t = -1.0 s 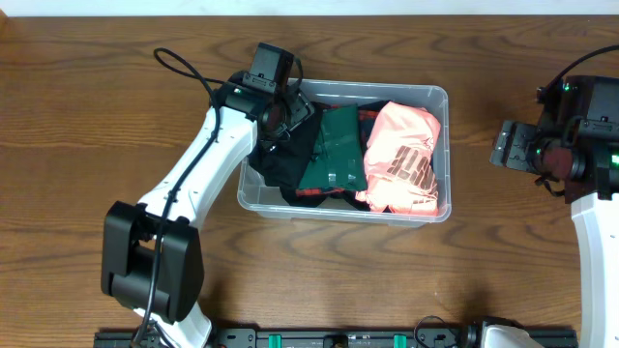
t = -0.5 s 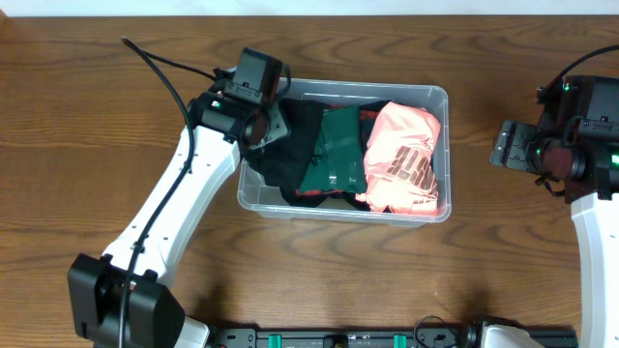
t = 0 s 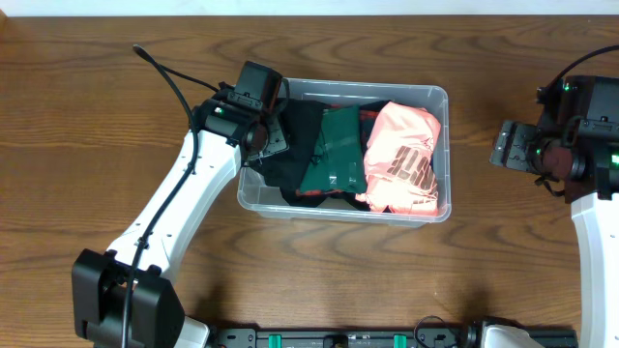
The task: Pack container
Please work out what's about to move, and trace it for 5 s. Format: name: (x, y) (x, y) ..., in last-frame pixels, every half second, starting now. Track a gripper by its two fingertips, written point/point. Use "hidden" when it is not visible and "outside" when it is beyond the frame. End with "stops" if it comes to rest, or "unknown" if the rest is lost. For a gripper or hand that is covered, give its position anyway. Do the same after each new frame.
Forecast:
robot's left gripper: (250, 145)/(279, 137) (260, 151)/(289, 143) (267, 156)/(298, 150) (184, 124)/(234, 108) (142, 148)/(193, 130) (139, 216)/(192, 199) (146, 261)/(198, 244) stops
robot's right gripper: (499, 142)/(547, 153) (499, 142)/(547, 153) (496, 141)/(548, 153) (459, 113)/(514, 114) (471, 117)/(527, 120) (479, 185)/(538, 191) (470, 227)/(527, 233) (472, 223)/(529, 228) (454, 198)/(509, 193) stops

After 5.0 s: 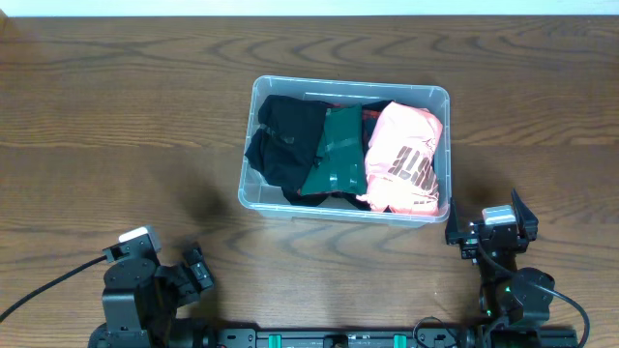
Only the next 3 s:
robot's left gripper: (146, 261)/(198, 244) (146, 261)/(198, 244) (146, 261)/(198, 244) (146, 261)/(198, 244) (147, 261)/(198, 245) (153, 200)/(204, 192) (154, 199)/(205, 192)
robot's right gripper: (454, 198)/(510, 191) (457, 196)/(513, 192) (468, 194)/(523, 199) stops

